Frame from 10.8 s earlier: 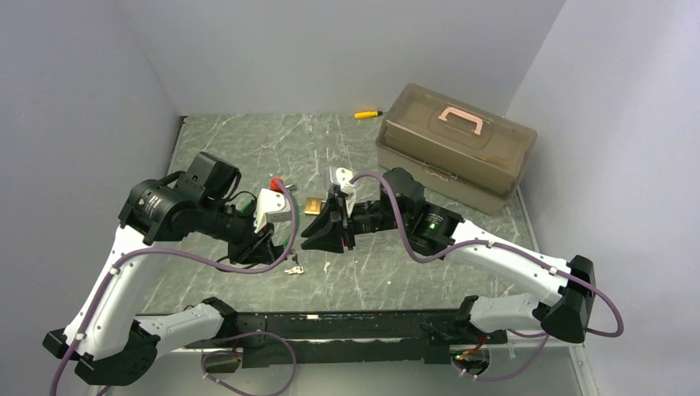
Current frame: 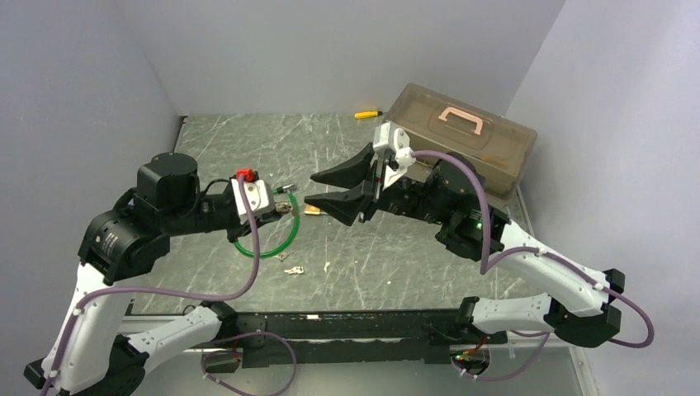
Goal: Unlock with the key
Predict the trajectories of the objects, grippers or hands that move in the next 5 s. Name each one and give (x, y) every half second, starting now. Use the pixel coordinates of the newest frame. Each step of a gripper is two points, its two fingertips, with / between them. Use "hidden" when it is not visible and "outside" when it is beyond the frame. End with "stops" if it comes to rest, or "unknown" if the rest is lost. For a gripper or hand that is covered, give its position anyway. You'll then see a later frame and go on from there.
small silver key: (285, 208) (286, 210) (286, 211) (286, 213) (287, 215) (287, 217) (287, 219) (288, 220) stops
robot's left gripper: (279, 208)/(281, 216) (281, 223)/(282, 231) (282, 223)/(283, 231) (277, 213)/(279, 221) (275, 211)/(277, 219) (270, 203)/(273, 210) (270, 203)/(273, 210) (273, 205)/(276, 212) (272, 206)/(274, 214) (271, 206)/(273, 213) (268, 196)/(271, 202)
robot's right gripper: (304, 197)/(310, 178) (293, 232)/(293, 219) (287, 224)/(288, 221) (283, 213)/(283, 213) (280, 212)/(280, 212) (276, 208)/(276, 208) (276, 216)/(280, 205) (273, 205)/(276, 198) (272, 204)/(273, 201) (273, 204)/(273, 203) (269, 193)/(269, 193)

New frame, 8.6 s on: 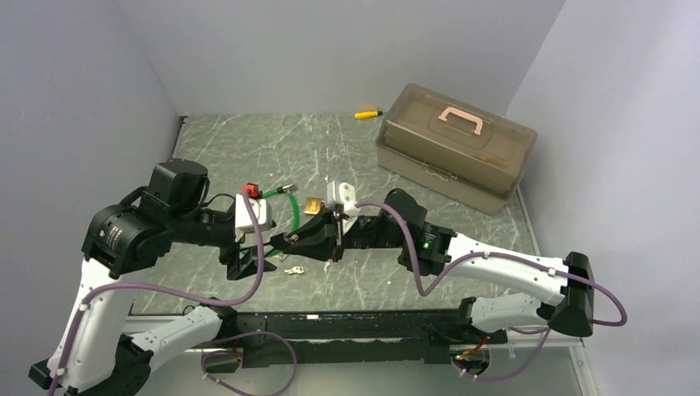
small silver key: (291, 238) (286, 238) (280, 240) (281, 245) (281, 249) (281, 247) (282, 245) (282, 244) hidden hidden hidden
robot's left gripper: (276, 226)/(277, 267) (278, 246)/(278, 247) (269, 248)/(269, 248) (264, 254)/(264, 254) (264, 255)/(264, 256) (266, 254)/(266, 254) (266, 254)/(266, 254) (268, 253)/(268, 253) (262, 249)/(262, 250) (259, 242)/(259, 242) (258, 233)/(258, 233)

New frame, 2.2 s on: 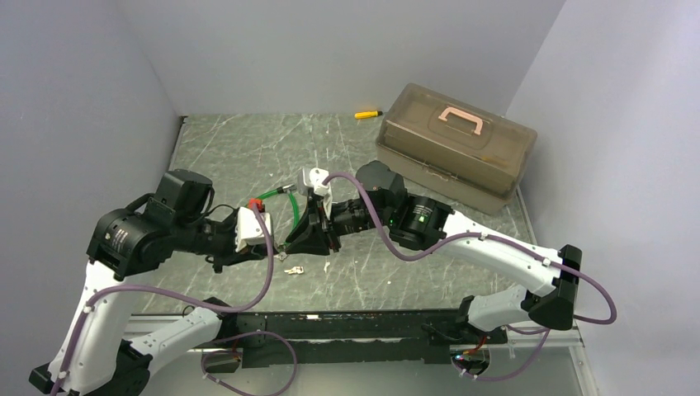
robot's left gripper: (264, 256)/(264, 256) (266, 254)/(266, 254) (267, 254)/(267, 254) (268, 252)/(268, 253) (261, 247)/(261, 248) (260, 238)/(260, 238) (256, 232)/(256, 232) (253, 226)/(253, 226) (261, 225)/(261, 225) (274, 242)/(274, 242) (271, 248)/(271, 248)
robot's right gripper: (286, 249)/(286, 241) (284, 248)/(284, 243) (285, 243)/(285, 243) (287, 242)/(287, 242) (280, 243)/(280, 243) (280, 238)/(280, 238) (275, 235)/(275, 235) (273, 229)/(273, 230) (297, 203)/(301, 186) (292, 241)/(296, 201) (286, 245)/(288, 217)

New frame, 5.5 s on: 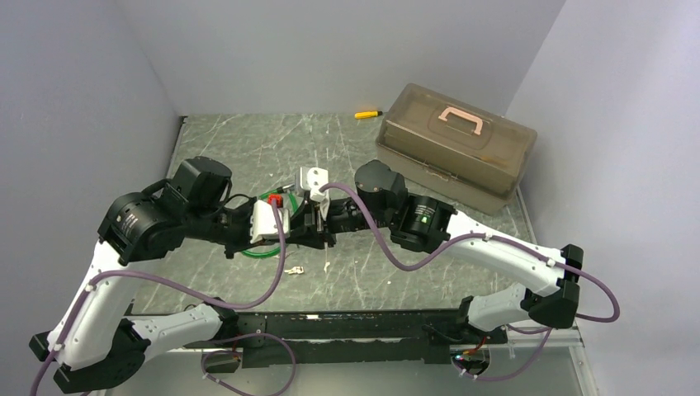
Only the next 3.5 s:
small silver key: hidden hidden hidden hidden hidden (270, 238) (278, 233) (282, 228)
robot's left gripper: (274, 241)/(274, 242) (278, 238)/(277, 257) (273, 244)/(273, 250) (249, 239)/(249, 245) (239, 236)/(239, 242) (256, 237)/(256, 242) (262, 232)/(263, 237) (270, 232)/(271, 237)
robot's right gripper: (281, 240)/(281, 230) (278, 242)/(278, 238) (279, 251)/(280, 228) (299, 233)/(304, 196) (293, 212)/(307, 185) (305, 205)/(320, 180) (308, 218)/(315, 202) (302, 220)/(306, 208)

